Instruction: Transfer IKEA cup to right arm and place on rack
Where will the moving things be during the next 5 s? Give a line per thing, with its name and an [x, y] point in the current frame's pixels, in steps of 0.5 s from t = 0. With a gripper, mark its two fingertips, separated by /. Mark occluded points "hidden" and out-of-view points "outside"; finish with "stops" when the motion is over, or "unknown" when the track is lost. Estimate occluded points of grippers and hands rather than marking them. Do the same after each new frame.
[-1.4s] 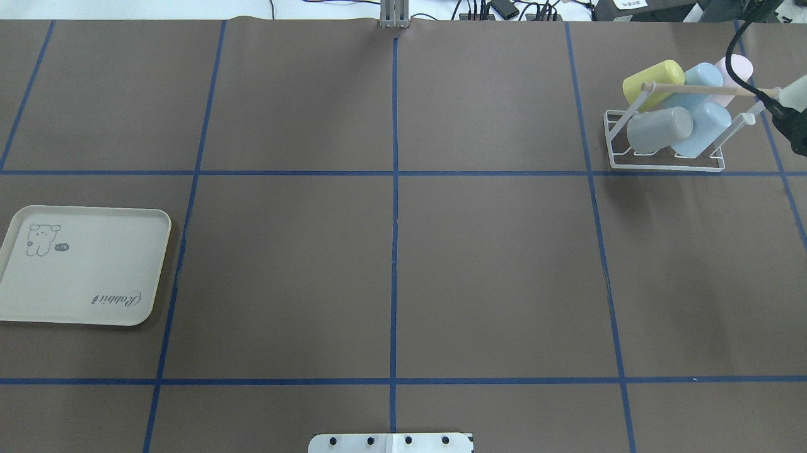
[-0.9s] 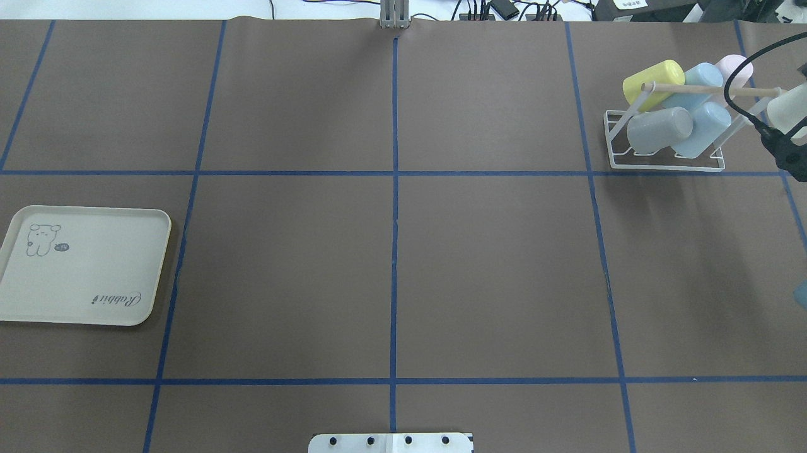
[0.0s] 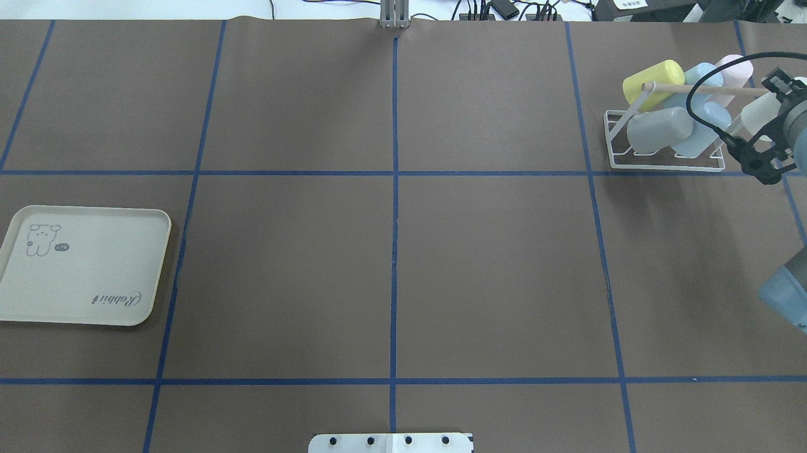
cream white cup: [773, 107] [769, 107] [767, 108] [766, 111] [765, 113] [764, 116] [745, 131] stops
robot's right gripper: outside/[781, 81] [806, 105]/[777, 81] [804, 106]/[774, 83] [803, 110]/[772, 88] [801, 113]/[769, 91] [798, 116]/[765, 95] [793, 118]/[758, 96] [790, 116]/[745, 87] outside/[778, 49] outside outside

